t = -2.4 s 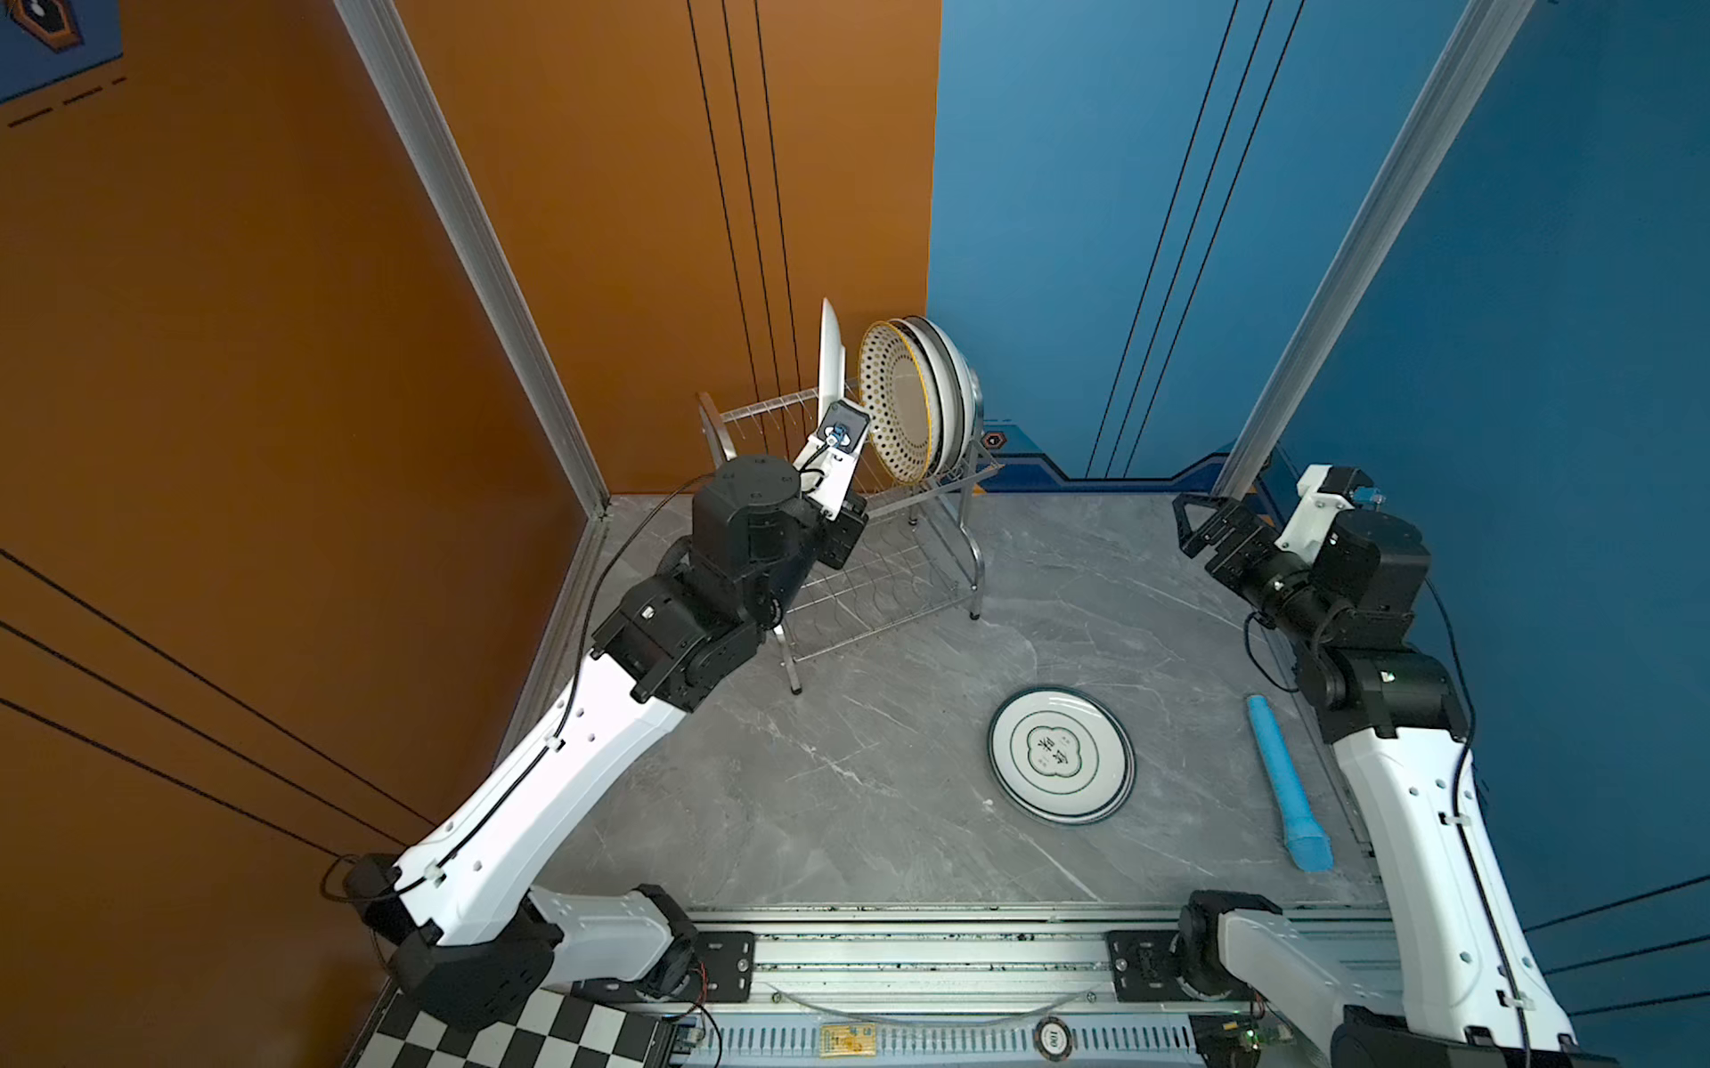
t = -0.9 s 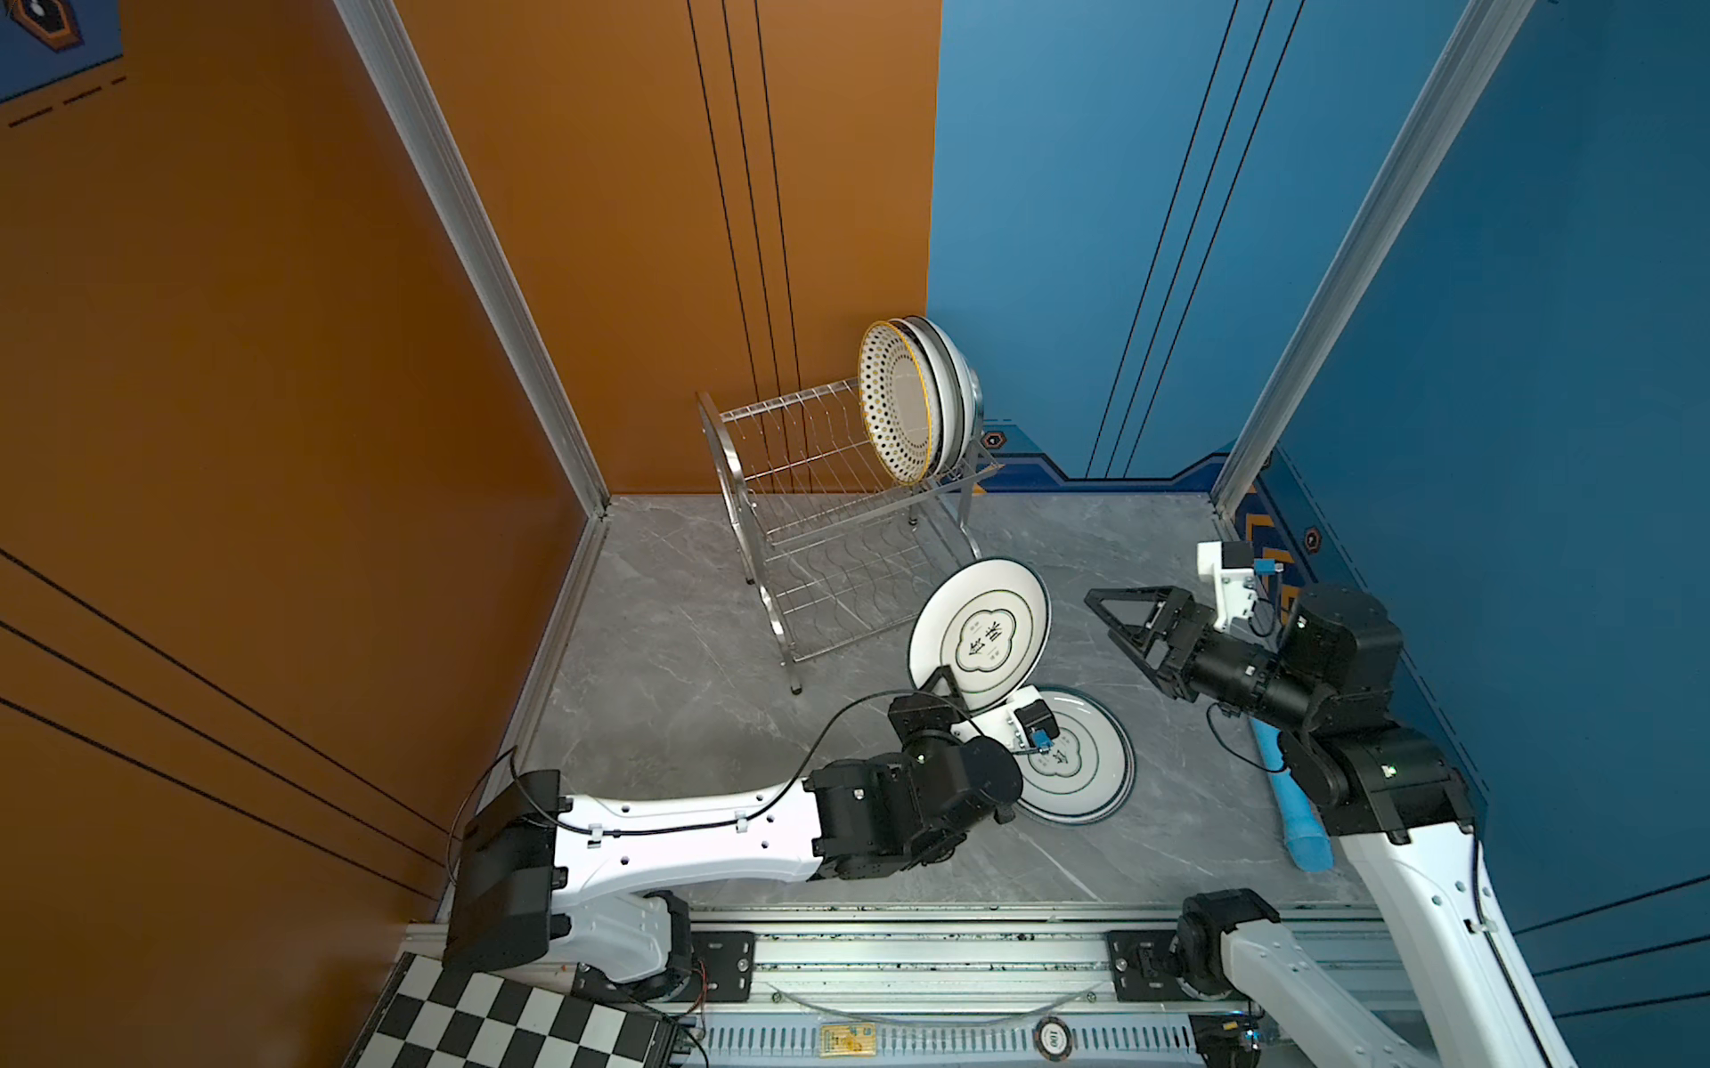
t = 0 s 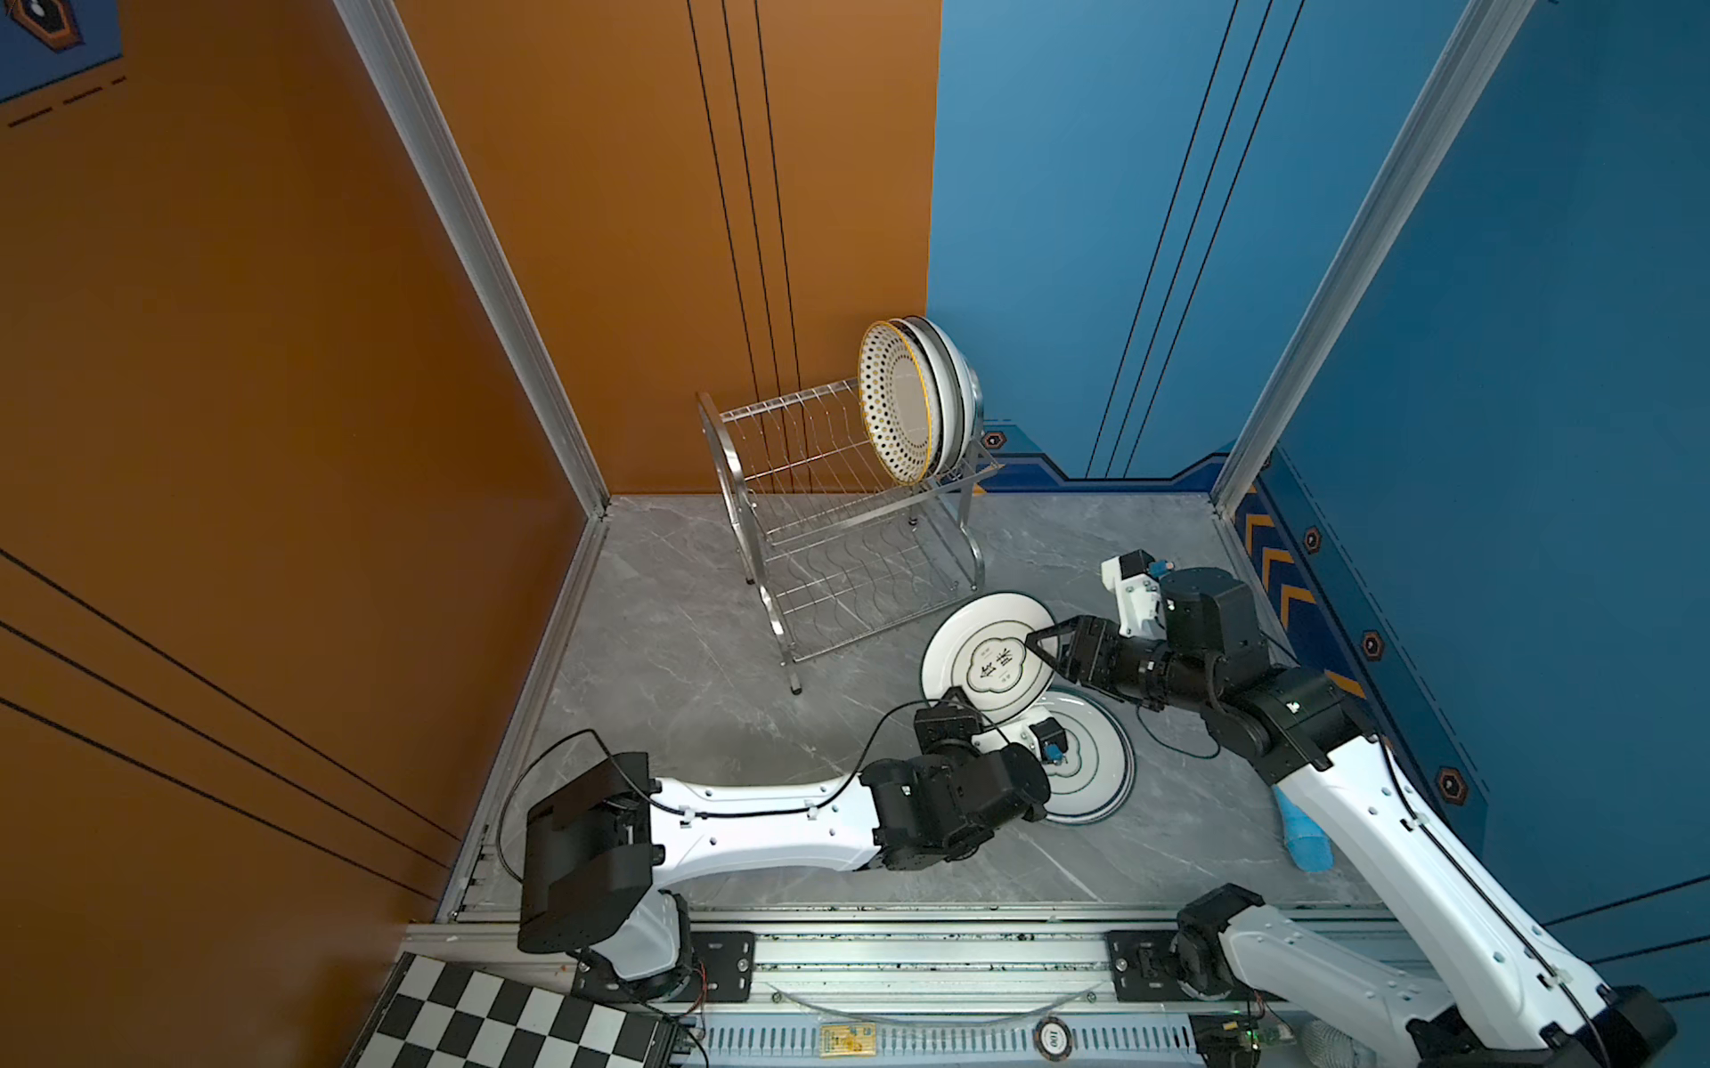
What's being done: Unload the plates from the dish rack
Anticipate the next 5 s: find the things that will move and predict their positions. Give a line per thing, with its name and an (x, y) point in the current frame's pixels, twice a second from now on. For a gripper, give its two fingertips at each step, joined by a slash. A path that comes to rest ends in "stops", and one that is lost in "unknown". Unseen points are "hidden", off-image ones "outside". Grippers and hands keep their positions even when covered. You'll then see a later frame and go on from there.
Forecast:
white plate with dark green rim: (991, 659) (990, 656) (988, 654) (994, 651) (1014, 643) (1050, 647) (1071, 684) (1062, 723) (1061, 736) (1061, 744) (1061, 753)
robot's left gripper: (957, 687)/(958, 693) (958, 682)/(960, 687) (955, 678)/(956, 684) (964, 677)/(967, 687) (975, 659)/(986, 693) (953, 637)/(991, 692) (835, 621)/(907, 659) (797, 651)/(870, 674) (784, 661)/(856, 680) stops
robot's right gripper: (1030, 642)/(1056, 654) (1029, 646)/(1048, 655) (1025, 651)/(1032, 654) (1037, 655)/(1041, 658) (1054, 658)/(1056, 659) (1106, 641)/(1108, 642) (1114, 697)/(1115, 699) (1103, 735)/(1105, 737) (1100, 747)/(1102, 750) (1094, 747)/(1115, 767) (1088, 745)/(1124, 775)

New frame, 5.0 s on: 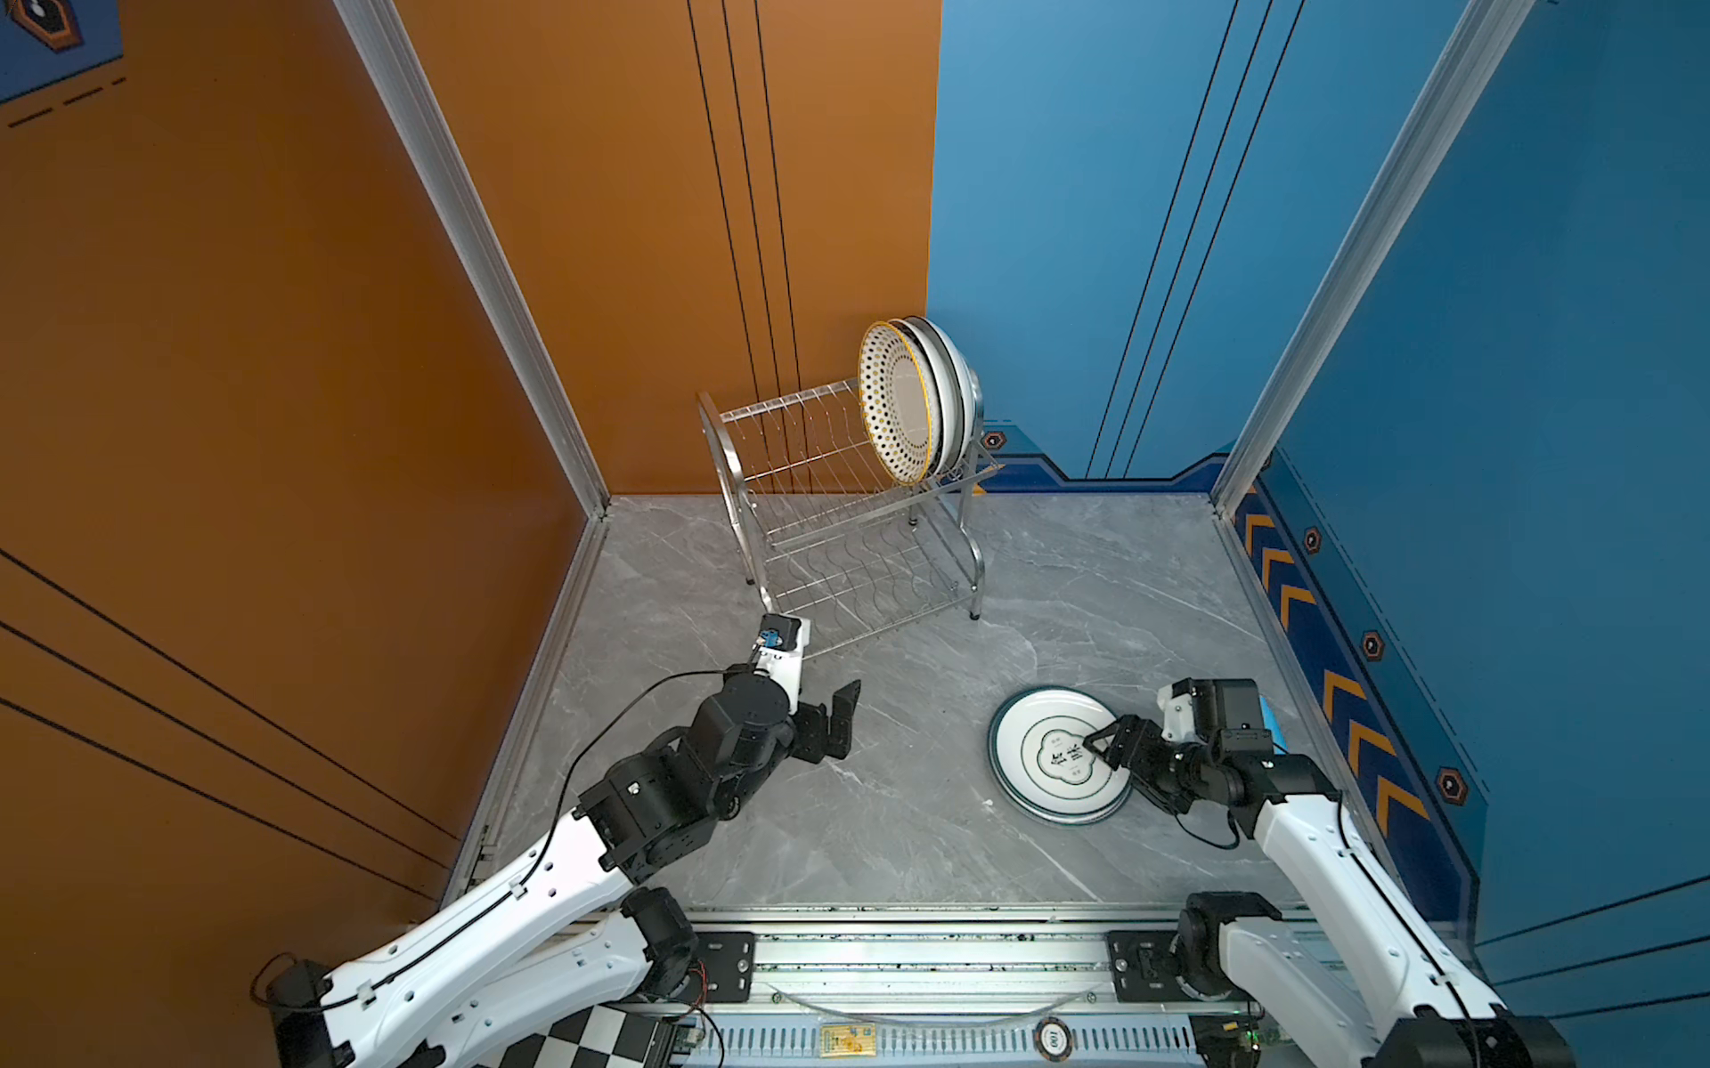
robot's left gripper: (787, 666)/(858, 685) (787, 667)/(858, 686) (785, 670)/(856, 688) (780, 671)/(851, 686) (767, 674)/(838, 681) (742, 655)/(816, 654) (690, 650)/(765, 628) (654, 651)/(731, 623) (664, 663)/(739, 639) stops
robot's right gripper: (1088, 745)/(1124, 775) (1085, 749)/(1132, 778) (1076, 752)/(1129, 779) (1073, 750)/(1131, 774) (1092, 667)/(1163, 691) (1022, 535)/(1099, 541) (953, 459)/(1032, 451) (911, 401)/(992, 396) (876, 412)/(951, 412) stops

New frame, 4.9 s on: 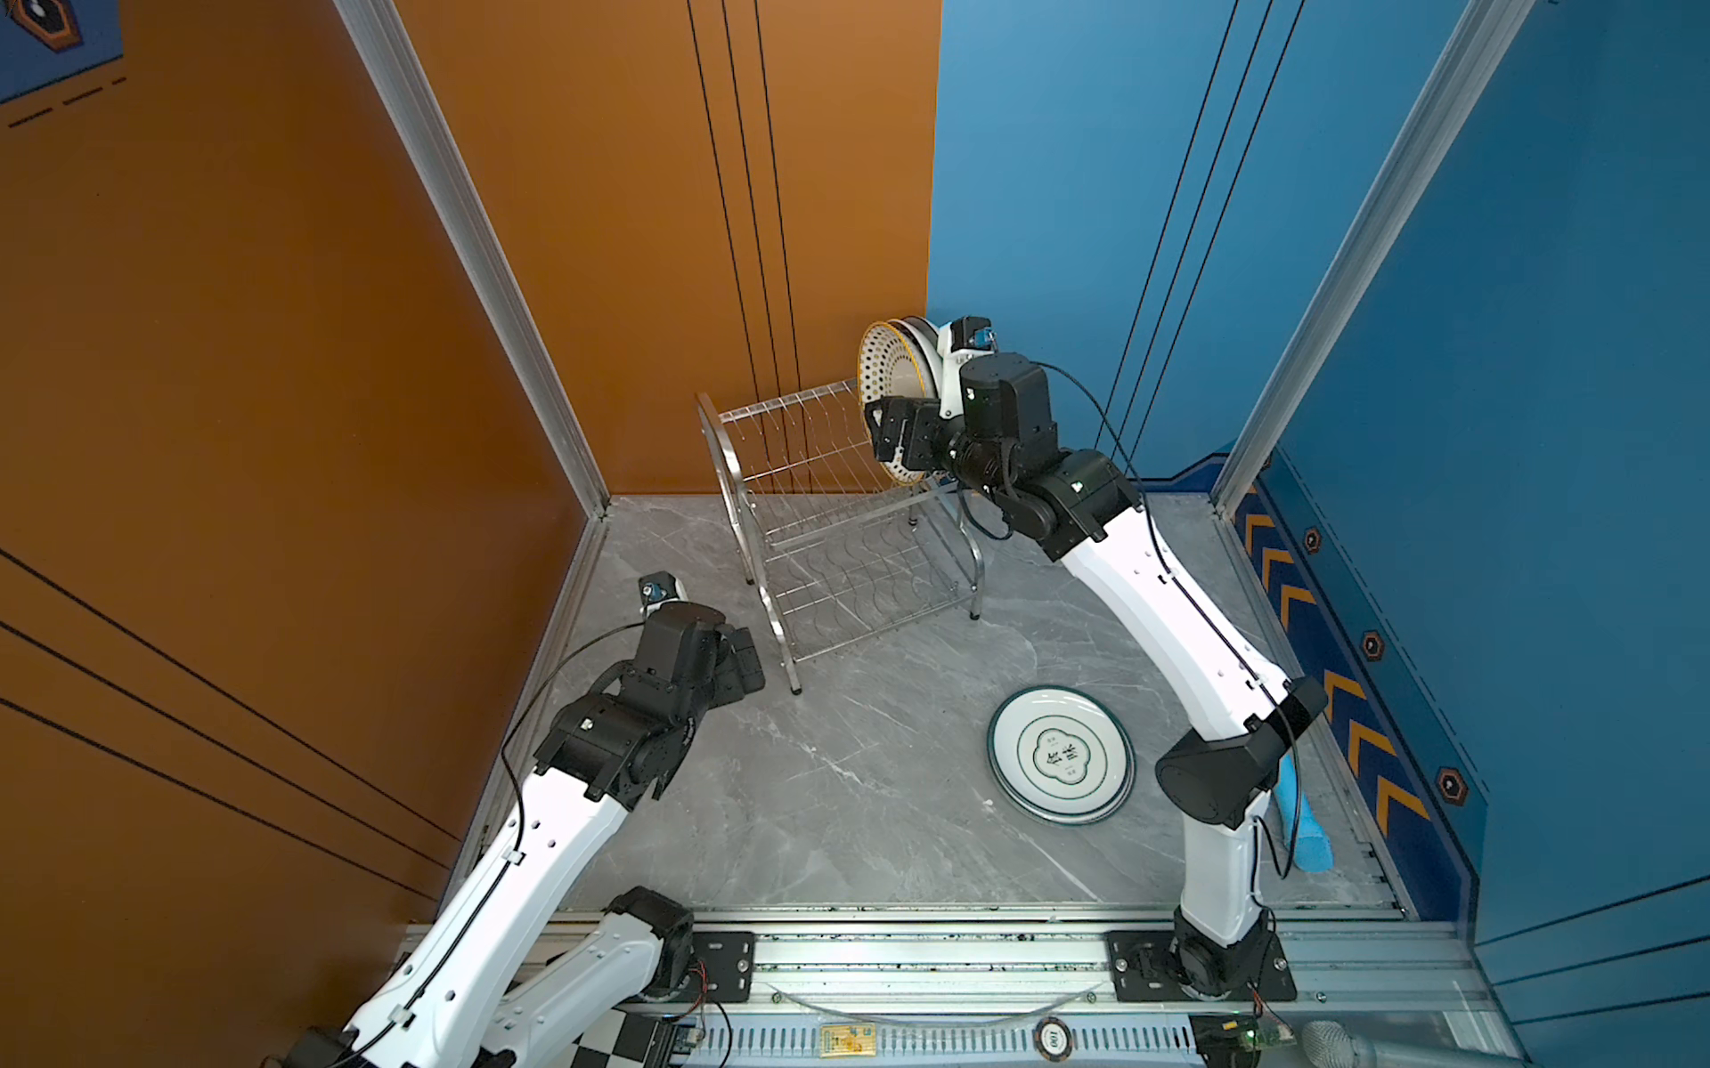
robot's right gripper: (871, 410)/(944, 412) (868, 411)/(942, 413) (851, 423)/(926, 421) (859, 422)/(934, 421) (871, 426)/(941, 423) (903, 424)/(944, 422) (908, 422)/(938, 421) stops

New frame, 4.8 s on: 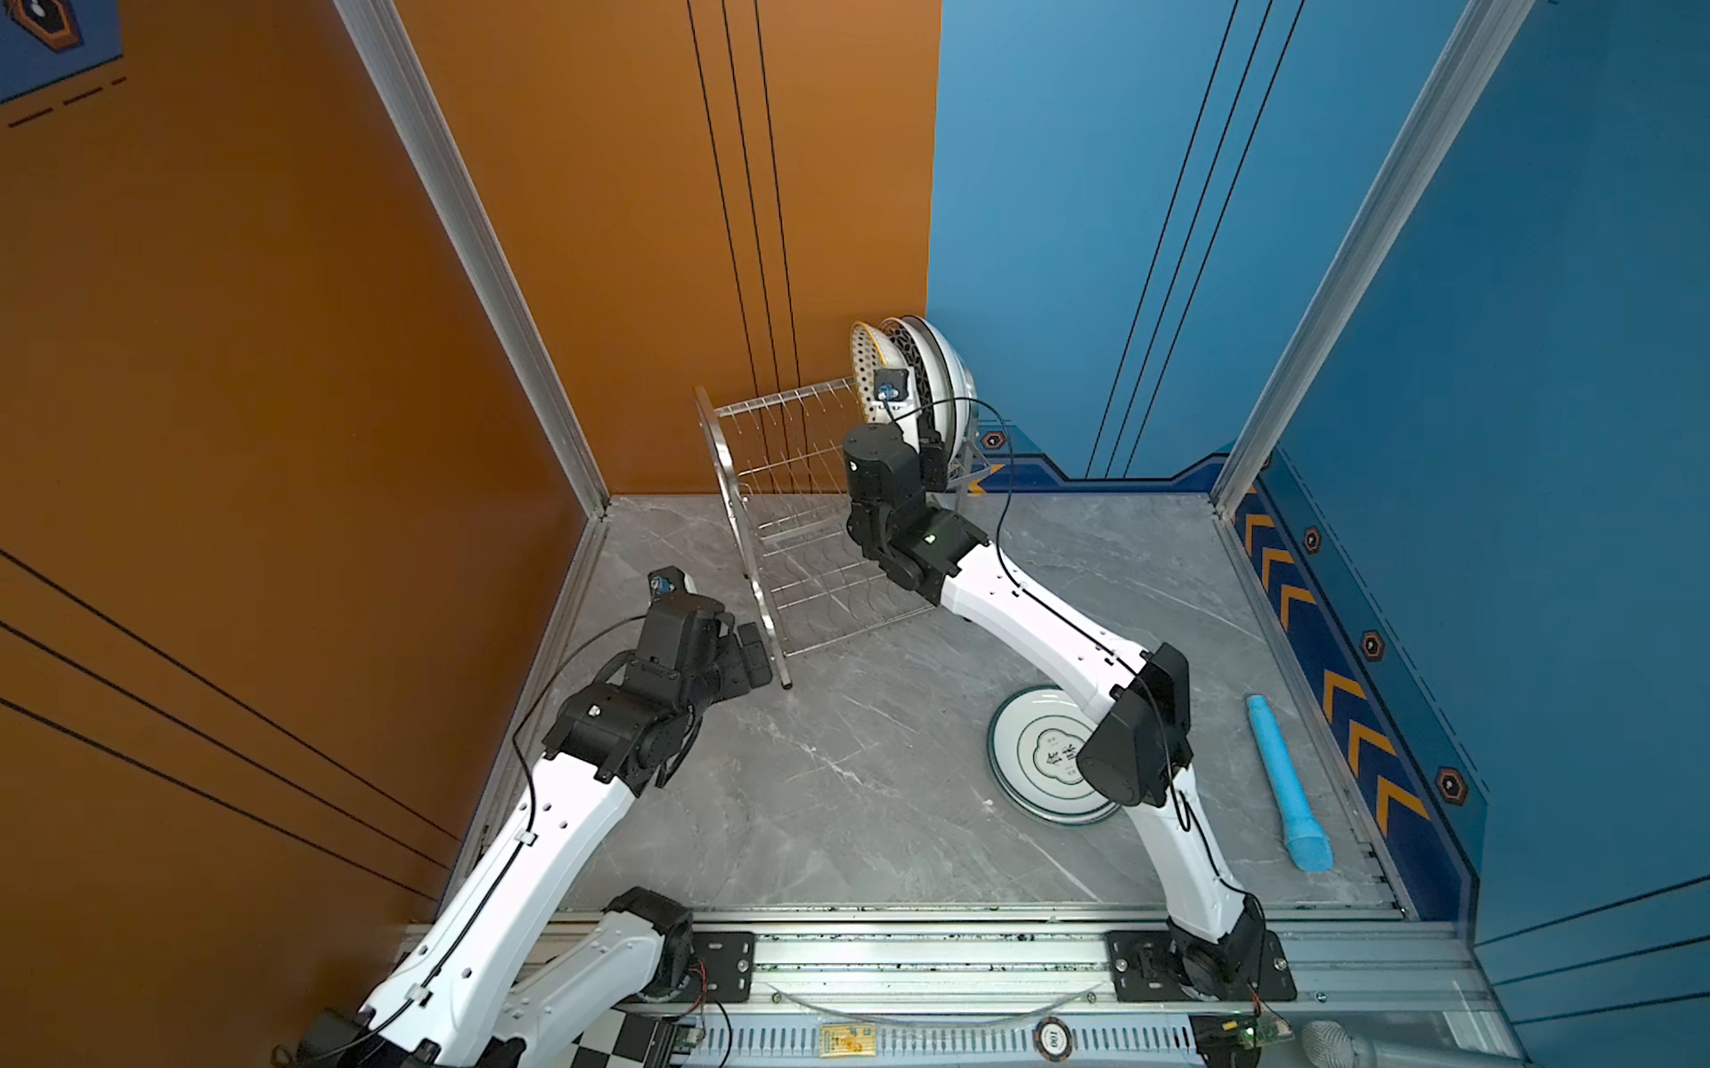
dotted plate with yellow rim: (884, 403) (882, 401) (881, 399) (880, 397) (879, 391) (879, 390) (882, 375) (872, 361) (872, 384) (865, 382) (859, 370)
robot's right gripper: (917, 415)/(926, 415) (914, 409)/(923, 409) (918, 404)/(927, 405) (909, 407)/(917, 407) (908, 400)/(916, 399) (908, 397)/(917, 397) (916, 384)/(925, 384) (919, 375)/(929, 375) (919, 395)/(927, 396) stops

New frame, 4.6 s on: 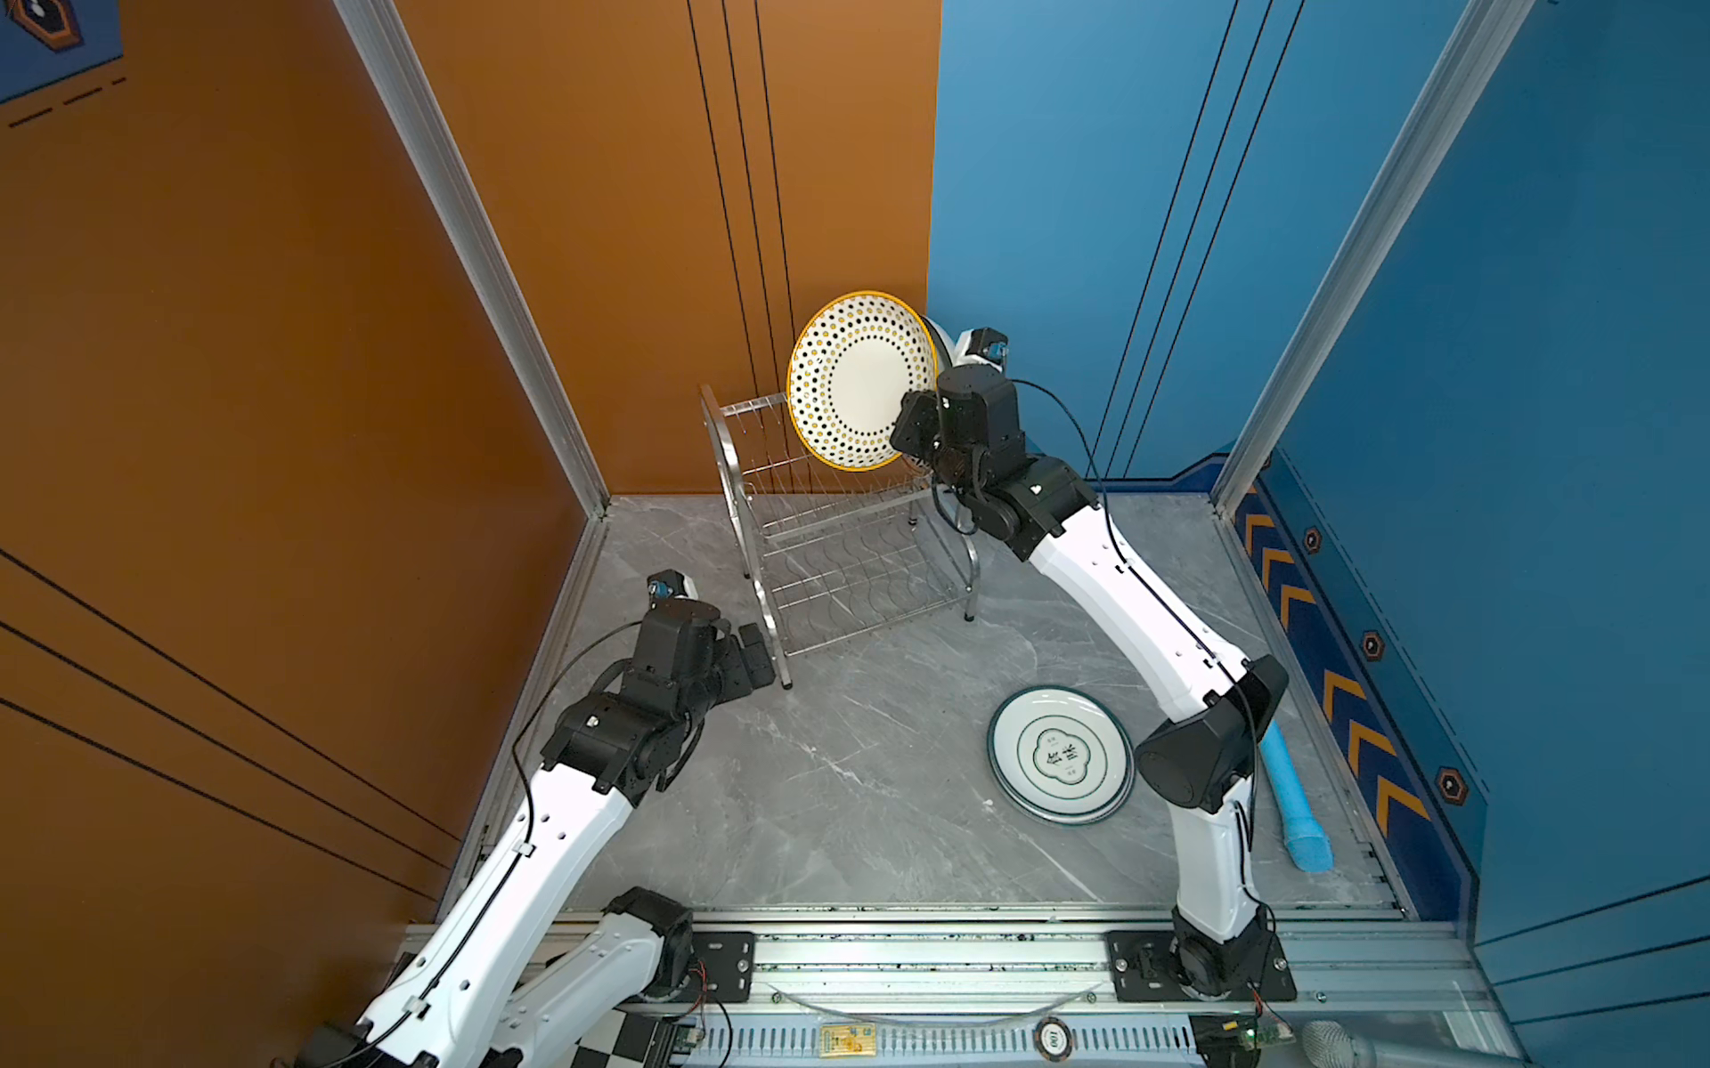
dotted plate with yellow rim: (863, 382) (858, 366) (886, 384) (933, 432) (991, 581) (980, 673) (942, 692) (920, 701) (907, 710) (894, 719) (876, 725)
robot's left gripper: (693, 660)/(762, 638) (686, 662)/(756, 639) (700, 650)/(769, 632) (730, 653)/(795, 642) (786, 685)/(850, 689) (822, 717)/(881, 722) (846, 713)/(891, 711) (854, 716)/(882, 712) (857, 719)/(866, 716) (839, 744)/(845, 742) (821, 746)/(823, 745)
robot's right gripper: (913, 396)/(920, 399) (907, 389)/(913, 394) (910, 395)/(915, 401) (983, 458)/(988, 463) (1063, 616)/(1067, 620) (1031, 693)/(1035, 697) (986, 701)/(991, 705) (966, 706)/(970, 709) (954, 712)/(958, 714) (932, 708)/(949, 718) (911, 700)/(933, 713)

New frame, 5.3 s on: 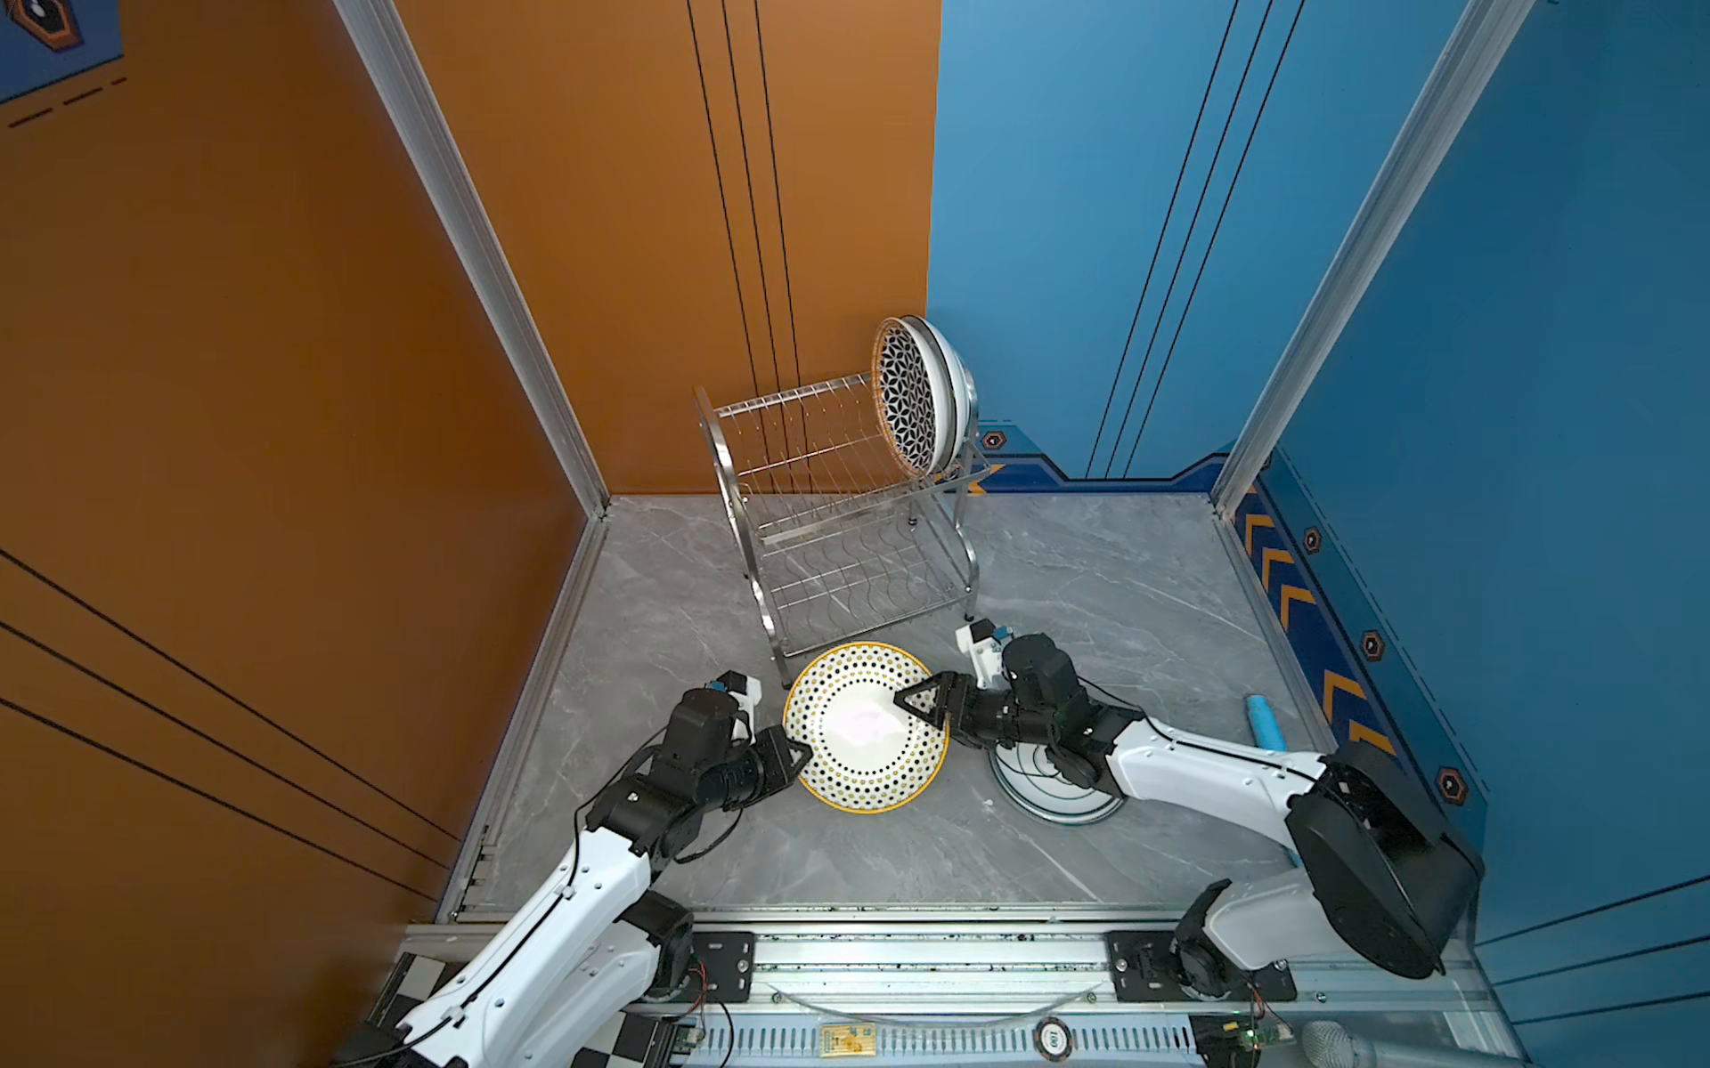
dotted plate with yellow rim: (866, 726) (857, 737) (851, 748) (844, 760) (837, 771) stops
robot's left gripper: (810, 751)/(812, 750) (800, 762)/(802, 761) (792, 768)/(794, 767) (782, 785)/(784, 783) (781, 797)/(783, 795) (781, 799)/(783, 797) (778, 799)/(787, 791) (750, 808)/(791, 774) (737, 791)/(784, 752) (725, 730)/(777, 695) (707, 708)/(763, 673)
robot's right gripper: (898, 700)/(920, 714) (888, 691)/(913, 706) (892, 683)/(925, 699) (940, 647)/(981, 662) (992, 632)/(1035, 650) (1001, 636)/(1044, 655) (1006, 634)/(1050, 653) (1007, 637)/(1055, 655) (981, 587)/(1048, 593) (927, 521)/(1012, 510) (909, 438)/(996, 429)

